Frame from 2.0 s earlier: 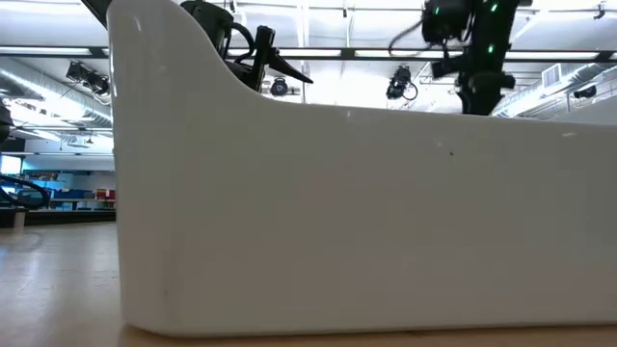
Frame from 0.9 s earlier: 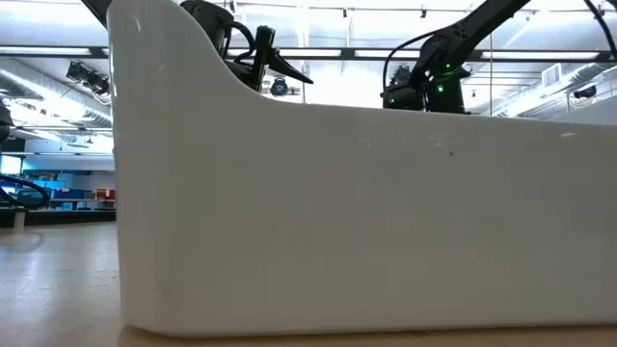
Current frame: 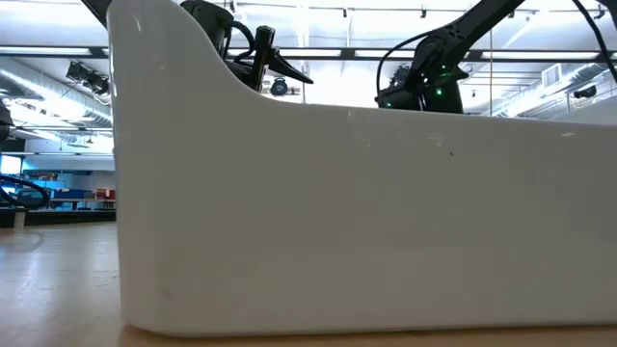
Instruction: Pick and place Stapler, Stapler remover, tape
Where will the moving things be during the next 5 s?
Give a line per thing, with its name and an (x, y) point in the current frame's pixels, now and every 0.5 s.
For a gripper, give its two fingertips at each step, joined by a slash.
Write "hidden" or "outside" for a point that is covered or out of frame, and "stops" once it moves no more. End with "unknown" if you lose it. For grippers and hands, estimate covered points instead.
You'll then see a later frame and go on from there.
pink stapler: hidden hidden hidden hidden hidden hidden hidden hidden hidden (373, 94) (334, 41)
robot's left gripper: (304, 118)/(315, 81) (304, 118)/(315, 81) (304, 118)/(315, 81) (304, 118)/(315, 81) (304, 118)/(315, 82) (304, 119)/(314, 82) (303, 121)/(314, 85) (302, 121)/(314, 86) (302, 121)/(314, 86) (310, 99)/(316, 62) (314, 66)/(315, 29)
robot's right gripper: (470, 194)/(457, 189) (452, 198)/(440, 192) (442, 205)/(431, 199) (451, 204)/(439, 197) (450, 205)/(437, 199) (449, 208)/(437, 203) (456, 213)/(448, 210) (442, 197)/(436, 194) (419, 140)/(416, 138) (359, 75)/(361, 81) (319, 14)/(322, 27)

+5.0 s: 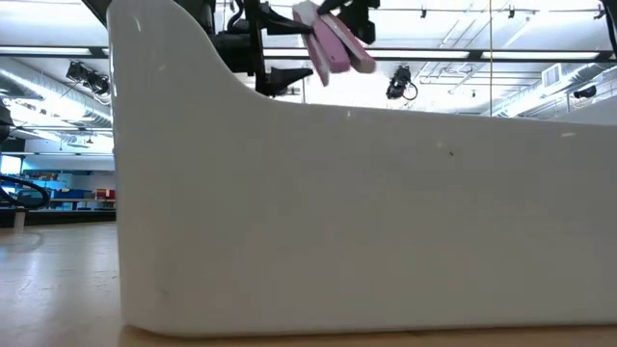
pink stapler: (334, 41) (322, 27) (327, 20) (320, 45) (287, 80) hidden hidden hidden hidden hidden hidden
robot's left gripper: (314, 66)/(315, 29) (317, 37)/(316, 19) (321, 27)/(319, 7) (326, 49)/(326, 25) (287, 93)/(292, 70) (241, 116)/(250, 95) (230, 136)/(241, 116) (253, 157)/(266, 137) (255, 172)/(287, 118) (272, 155)/(298, 105) (265, 136)/(284, 97)
robot's right gripper: (319, 14)/(322, 27) outside/(310, 10) outside/(311, 6) outside/(317, 21) (322, 8)/(326, 28) (321, 10)/(324, 27) (319, 9)/(322, 26) (317, 10)/(321, 27) (317, 11)/(320, 27) (317, 11)/(321, 27) (326, 23)/(330, 38)

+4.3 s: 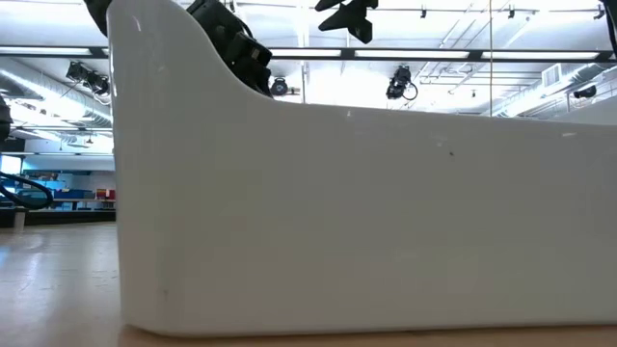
pink tape roll: hidden hidden hidden hidden hidden hidden hidden hidden (236, 89) (253, 36) (256, 15)
robot's left gripper: (258, 172)/(289, 122) (275, 135)/(294, 91) (246, 154)/(268, 121) (215, 173)/(233, 162) (197, 184)/(200, 192) (203, 210)/(203, 221) (203, 223)/(203, 226) (208, 191)/(210, 192) (250, 84)/(253, 83) (267, 32)/(270, 31) (273, 10)/(277, 9)
robot's right gripper: (317, 11)/(320, 27) (320, 14)/(324, 30) (335, 42)/(341, 53) (332, 39)/(337, 51) (325, 34)/(332, 46) (320, 25)/(327, 39) (317, 19)/(324, 34) (318, 37)/(325, 51) (299, 21)/(306, 36) outside/(291, 8) outside/(281, 7)

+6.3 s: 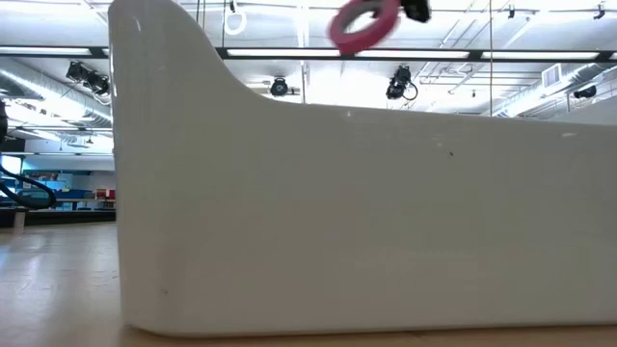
pink tape roll: (364, 20) (418, 27) (429, 73) (418, 96) hidden hidden hidden hidden hidden hidden hidden
robot's right gripper: (367, 2)/(370, 10) outside/(413, 8) (426, 48)/(426, 61) (404, 97)/(405, 110) (404, 133)/(408, 147) (400, 144)/(409, 168) (392, 146)/(400, 162) (370, 106)/(381, 117) (346, 153)/(358, 159) (353, 187)/(365, 190) (357, 210)/(369, 212)

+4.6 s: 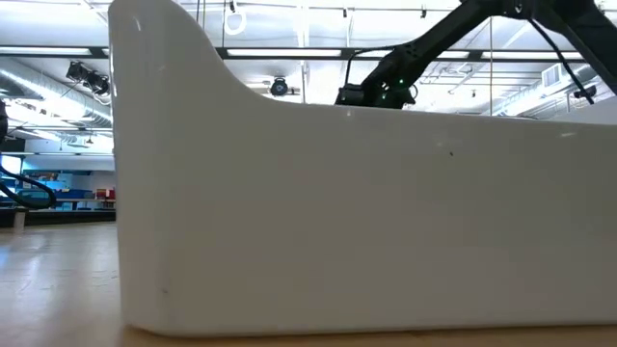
green tape roll: hidden hidden hidden hidden hidden hidden hidden hidden (386, 94) (404, 92) hidden
robot's right gripper: (353, 193)/(365, 196) (357, 212)/(369, 213) (363, 214)/(370, 214) (363, 211)/(376, 212) (361, 207)/(375, 209) (367, 212)/(380, 213) (388, 227)/(394, 226) (374, 180)/(377, 181) (376, 113)/(377, 116) (391, 72)/(392, 77) (409, 112)/(410, 115)

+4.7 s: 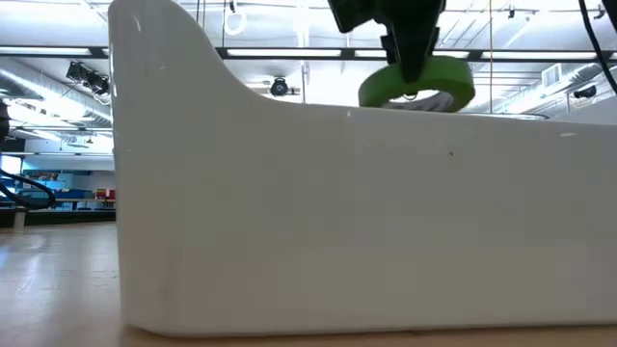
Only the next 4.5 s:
robot's right gripper: (409, 87)/(409, 92) (405, 131)/(406, 134) (411, 150)/(413, 154) (406, 124)/(410, 135) (347, 87)/(356, 97) (324, 139)/(336, 145) (311, 176)/(324, 182) (315, 186)/(328, 191) (310, 200)/(324, 205) (309, 201)/(314, 203)

